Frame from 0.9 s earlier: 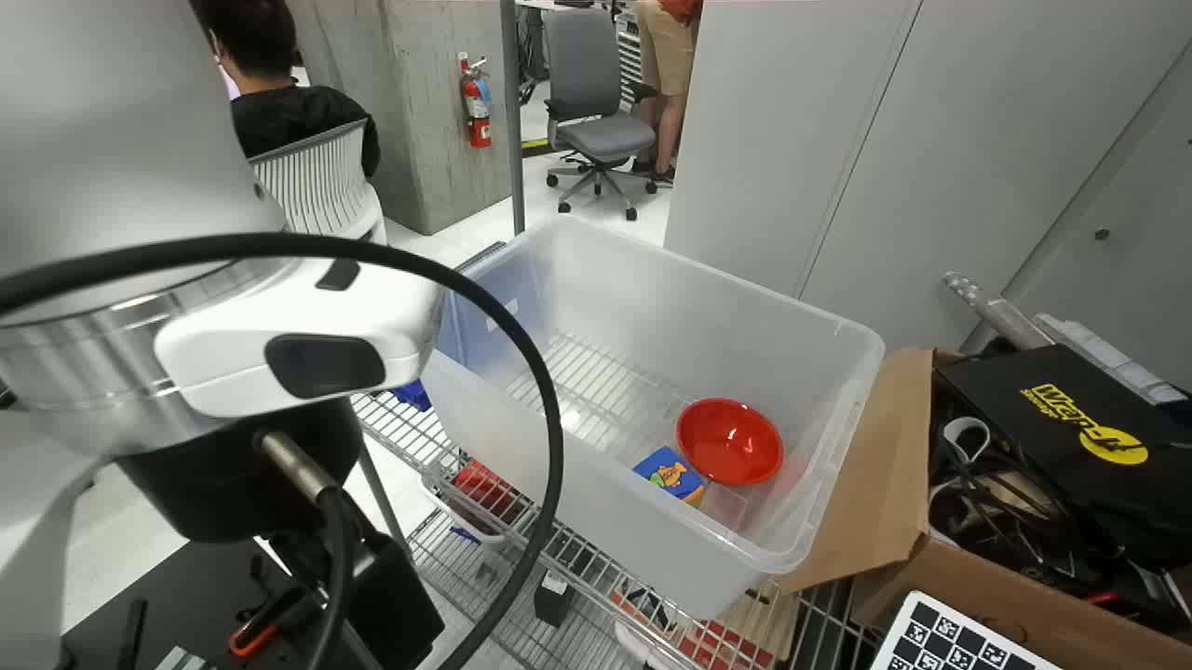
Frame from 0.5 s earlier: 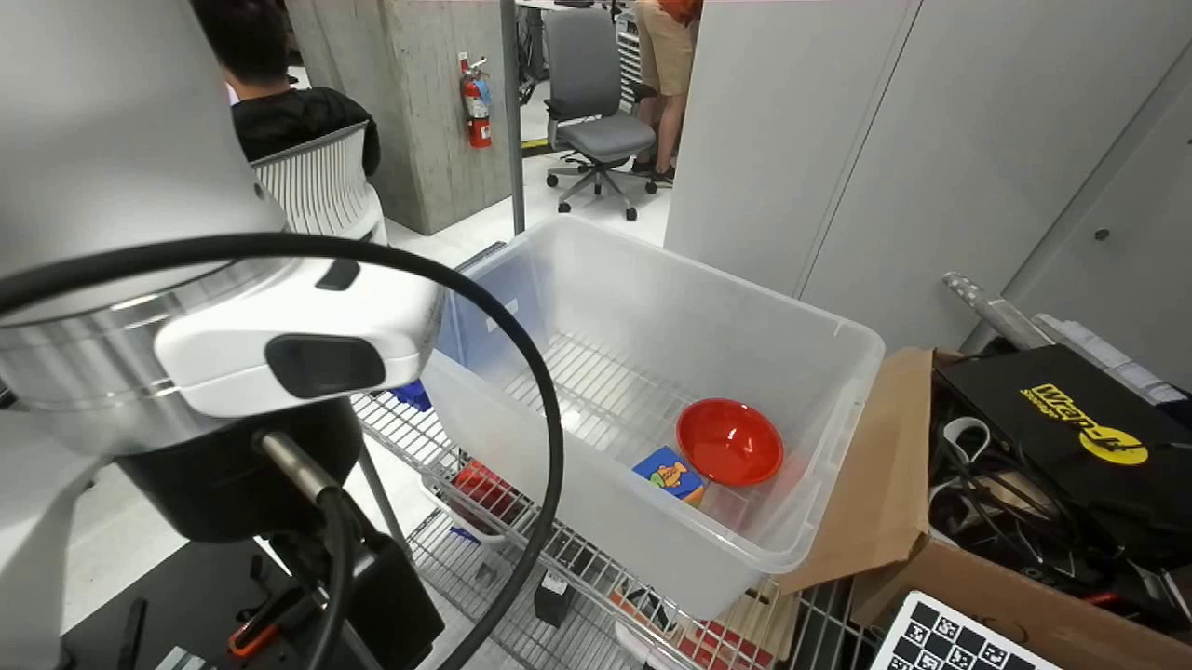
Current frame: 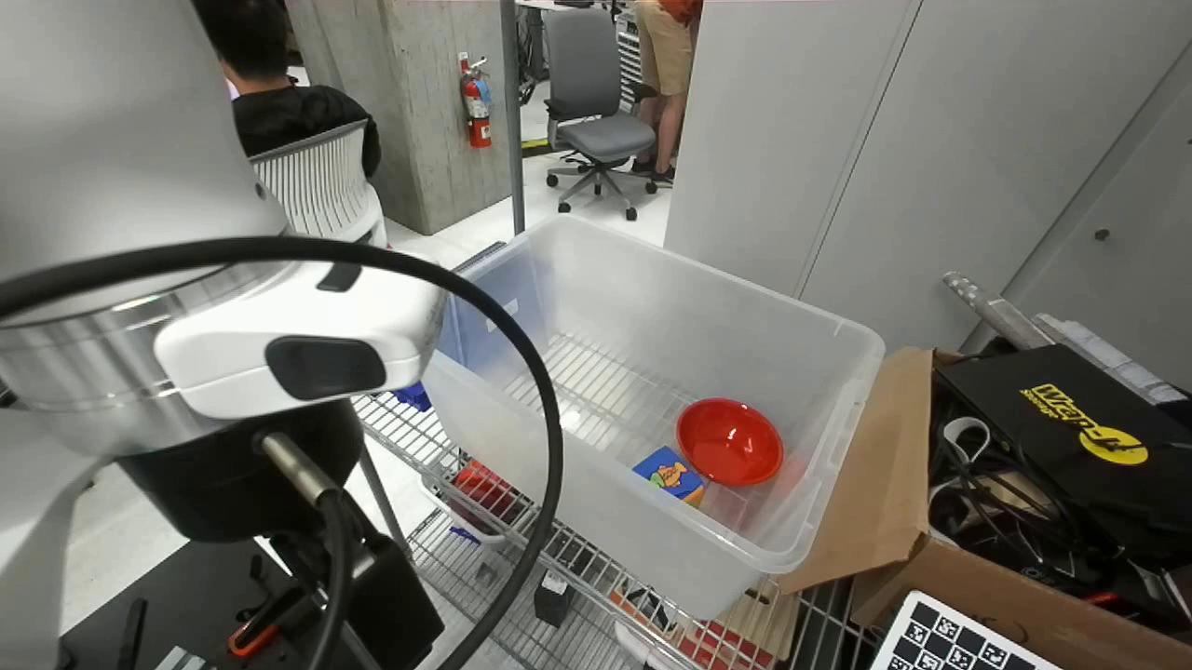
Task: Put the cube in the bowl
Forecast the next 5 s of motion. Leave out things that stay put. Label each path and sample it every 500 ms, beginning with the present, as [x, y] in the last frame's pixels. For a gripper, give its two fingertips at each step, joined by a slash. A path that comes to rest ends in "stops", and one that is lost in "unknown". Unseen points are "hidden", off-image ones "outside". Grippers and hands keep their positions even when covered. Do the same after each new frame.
colorful number cube: [667, 491] [667, 491] [667, 491] [667, 491] [667, 491] [667, 491] [668, 491] [669, 490] [650, 482] [683, 448] [707, 385]
gripper: [414, 659]/[333, 569] [487, 476]/[413, 401] [616, 356]/[556, 292] [702, 388]/[659, 329] [708, 449]/[675, 395] [700, 488]/[670, 437] [686, 496]/[661, 454] [681, 487]/[671, 469] [655, 470]/[651, 465] [704, 436]/[699, 431] [716, 356]/[712, 350]

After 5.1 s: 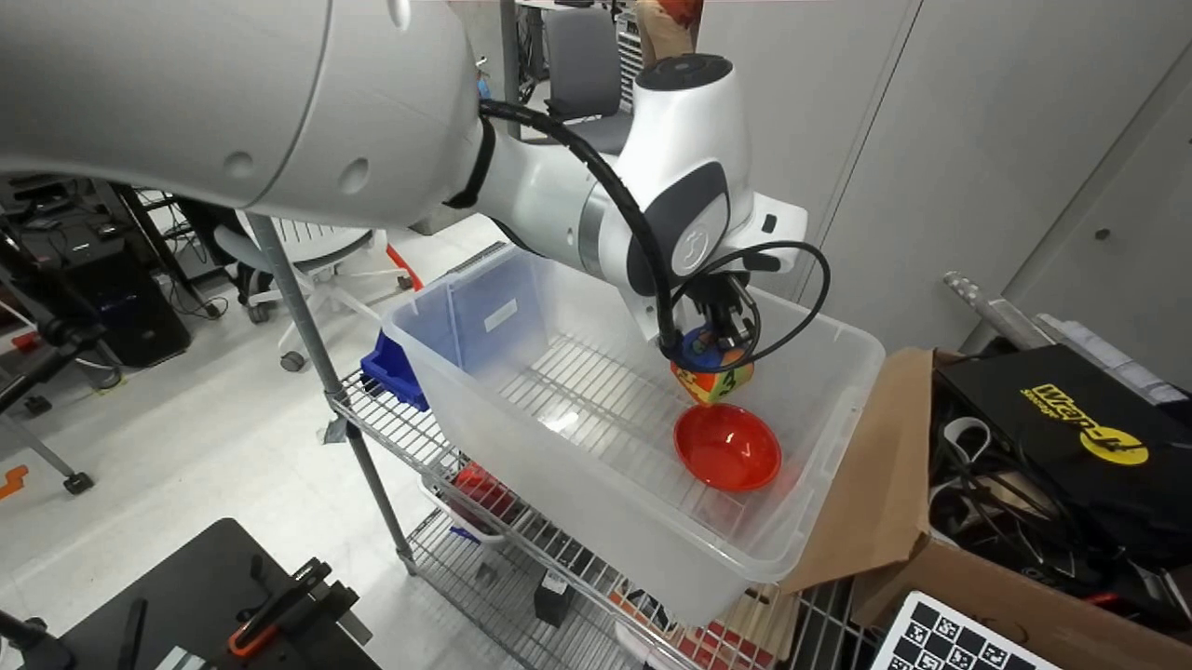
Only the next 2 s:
colorful number cube: [712, 365] [729, 401] [716, 428] stops
gripper: [725, 347]/[721, 342] [745, 381]/[742, 376] [728, 419]/[726, 414] [732, 430]/[721, 401] [733, 402]/[711, 354]

